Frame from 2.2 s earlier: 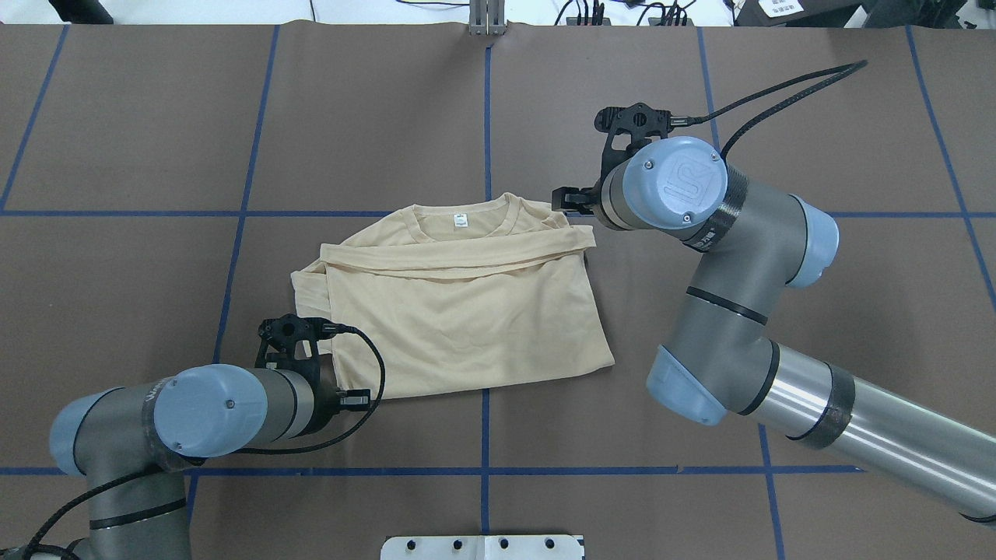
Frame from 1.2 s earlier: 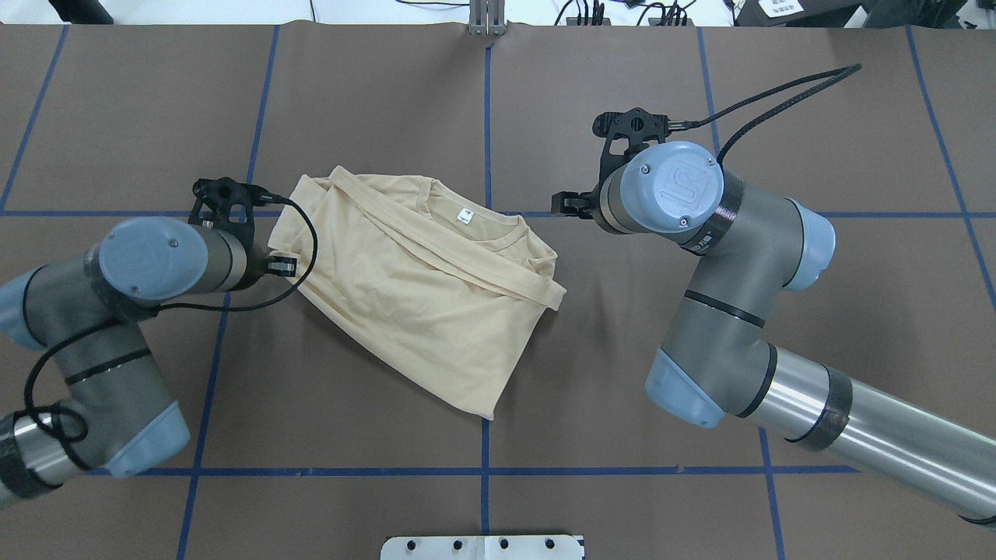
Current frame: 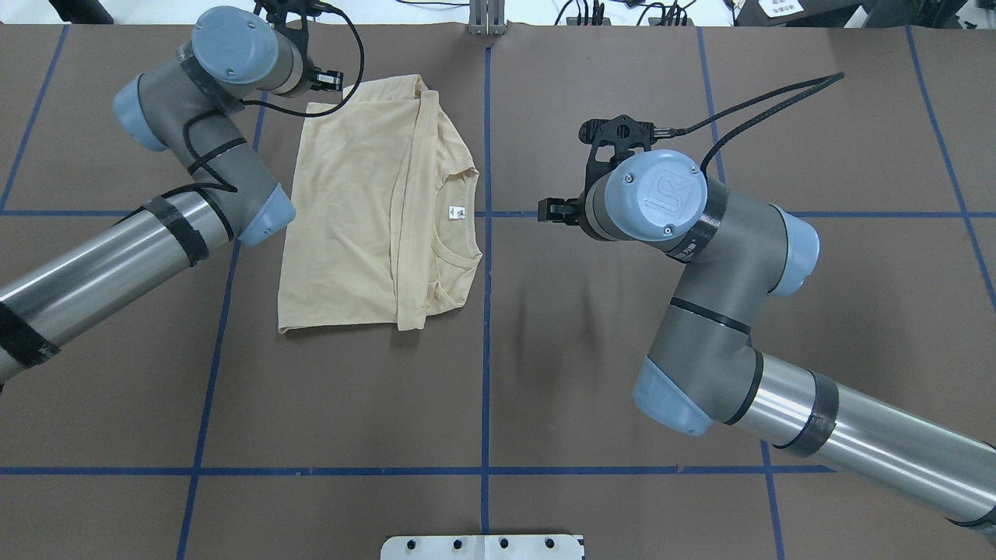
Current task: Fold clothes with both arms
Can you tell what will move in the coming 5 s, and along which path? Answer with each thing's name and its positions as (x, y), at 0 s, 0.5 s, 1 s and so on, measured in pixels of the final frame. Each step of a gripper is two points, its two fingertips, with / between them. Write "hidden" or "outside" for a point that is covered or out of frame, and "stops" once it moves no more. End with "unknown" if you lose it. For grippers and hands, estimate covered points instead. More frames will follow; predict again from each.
cream T-shirt: (373, 213) (373, 213) (373, 213) (373, 213) (373, 213) (388, 221) (426, 240) (463, 260) (475, 269) stops
robot's left gripper: (287, 87)/(322, 95) (249, 107)/(302, 120) (246, 114)/(299, 125) stops
robot's right gripper: (543, 215)/(602, 220) (473, 215)/(525, 230) (461, 242)/(488, 250) (462, 252)/(484, 258) (462, 258)/(484, 264) (469, 261)/(475, 262) (485, 265)/(486, 265) (575, 299)/(575, 299) (588, 319)/(588, 320) (583, 332)/(584, 333) (551, 299)/(595, 301)

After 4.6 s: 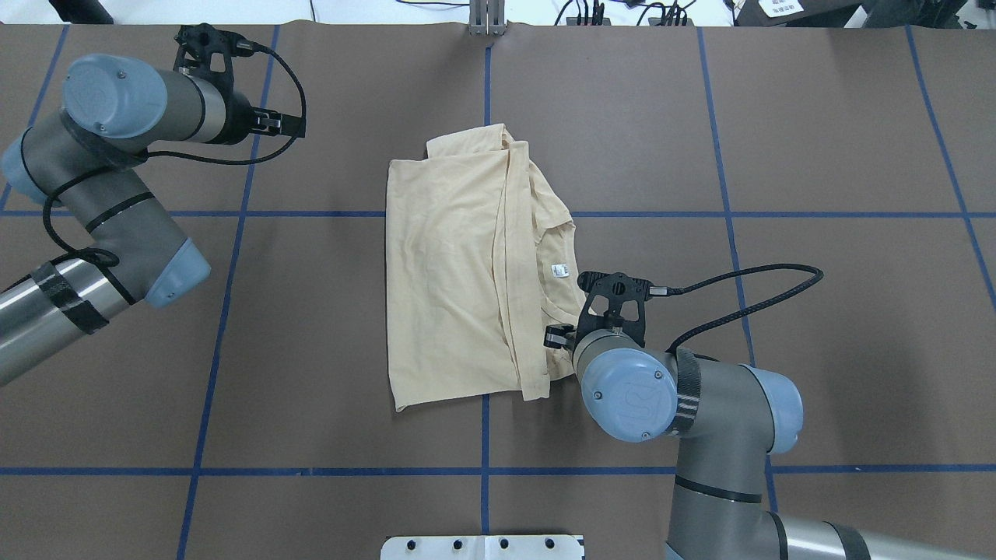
robot's right gripper: (580, 330)/(588, 331) (532, 291)/(582, 293) (479, 280)/(534, 281) (492, 288)/(547, 286) (505, 280)/(559, 272) (538, 266)/(592, 252) (591, 264)/(646, 248) (521, 253)/(580, 244) (485, 263)/(540, 257) (494, 271)/(547, 264) (510, 275)/(561, 265)

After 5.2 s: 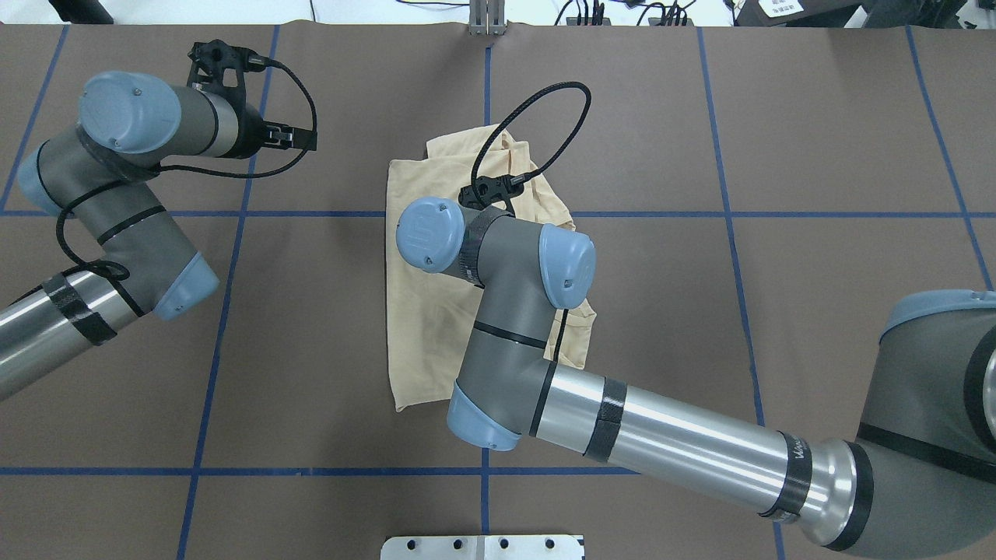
robot's right gripper: (515, 276)/(566, 265) (538, 278)/(588, 262) (604, 285)/(656, 265) (576, 272)/(633, 253) (494, 229)/(551, 219) (500, 192)/(554, 184) (518, 195)/(570, 185) (521, 198)/(573, 188) (536, 204)/(587, 193) (594, 197)/(646, 179) (610, 189)/(664, 171)

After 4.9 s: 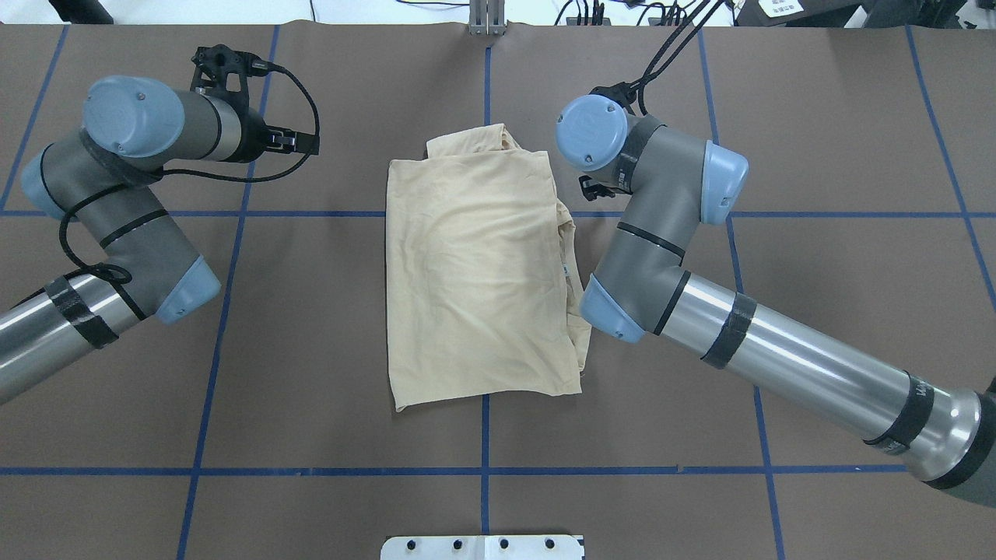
robot's left gripper: (264, 138)/(316, 146) (285, 161)/(337, 165) (351, 270)/(402, 273) (376, 356)/(430, 354) (370, 374)/(418, 371) (390, 388)/(416, 387) (392, 397)/(417, 397) (395, 401)/(414, 400) (404, 401)/(404, 401) stops
robot's right gripper: (611, 191)/(664, 172) (605, 203)/(663, 188) (604, 246)/(664, 237) (599, 288)/(662, 284) (595, 299)/(658, 295) (595, 300)/(657, 296) (594, 301)/(656, 296) (594, 302)/(656, 297) (584, 317)/(646, 313) (556, 352)/(614, 361) (549, 353)/(596, 362)

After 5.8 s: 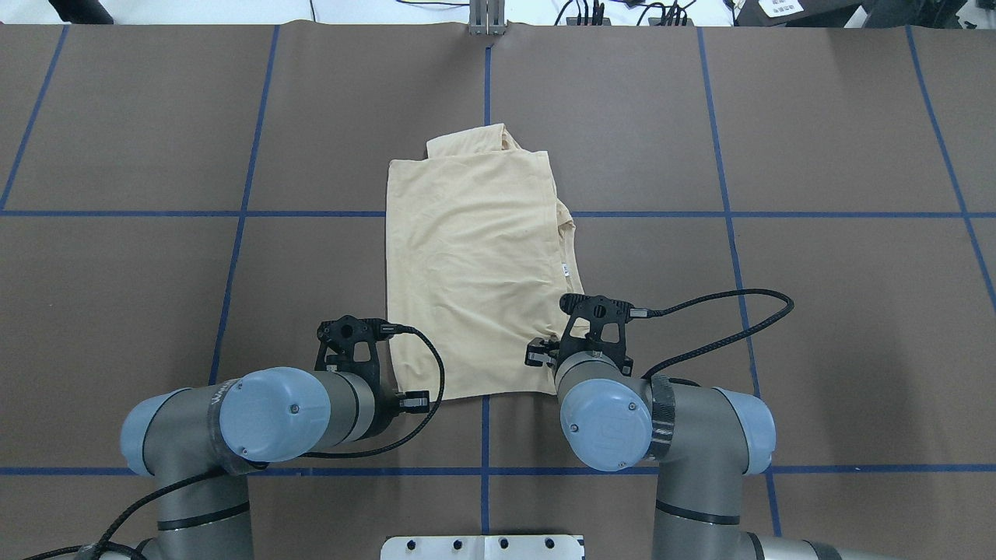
cream T-shirt: (482, 274) (482, 274) (482, 274) (482, 274) (482, 274) (482, 274) (506, 345) (517, 356) (521, 344) (517, 326) (519, 318)
robot's left gripper: (407, 401)/(408, 401) (408, 401)/(408, 401) (408, 400)/(409, 400) (408, 400)/(409, 400) (408, 400)/(409, 400) (411, 400)/(412, 400) (414, 413)/(415, 413) (402, 433)/(403, 433) (420, 375)/(421, 375) (430, 306)/(431, 306) (435, 270)/(436, 270)
robot's right gripper: (552, 344)/(587, 349) (555, 344)/(589, 348) (557, 345)/(587, 349) (558, 345)/(583, 349) (564, 345)/(566, 345) (559, 341)/(561, 342) (568, 406)/(571, 406) (590, 426)/(593, 426) (611, 370)/(614, 371) (601, 324)/(603, 324) (597, 293)/(599, 293)

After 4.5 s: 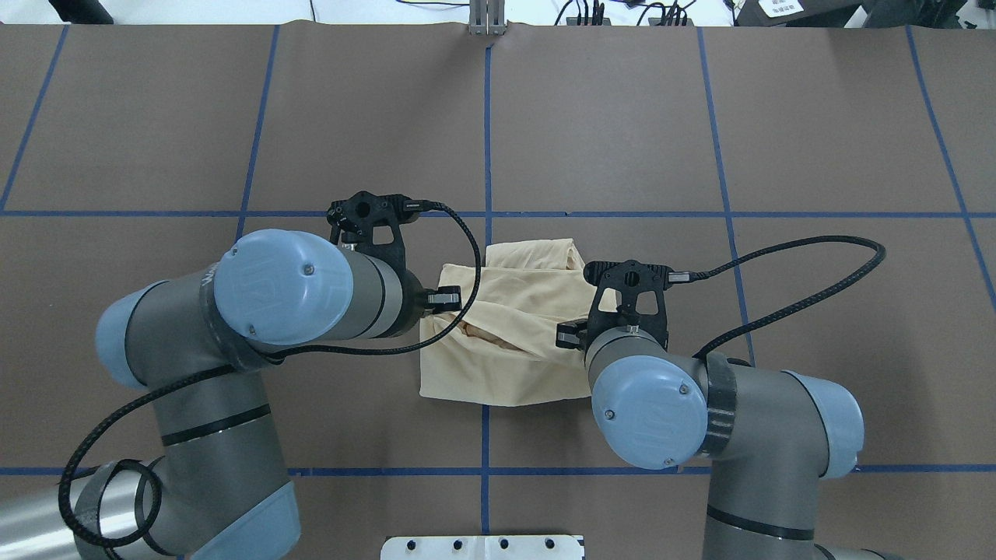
cream T-shirt: (517, 327) (519, 318) (524, 313) (531, 311) stops
robot's left gripper: (430, 309)/(431, 308) (435, 271)/(436, 271) (433, 259)/(434, 259) (385, 222)/(419, 226) (318, 197)/(376, 213) (314, 195)/(372, 212) (314, 196)/(372, 213) (315, 197)/(372, 214) (315, 198)/(373, 214) (309, 199)/(367, 216) (243, 204)/(302, 226)
robot's right gripper: (602, 326)/(604, 326) (597, 294)/(599, 294) (606, 271)/(610, 271) (568, 249)/(621, 250) (525, 289)/(587, 289) (528, 330)/(574, 328) (522, 314)/(552, 313) (542, 242)/(570, 239) (526, 179)/(565, 175) (545, 166)/(602, 163) (689, 179)/(752, 166)

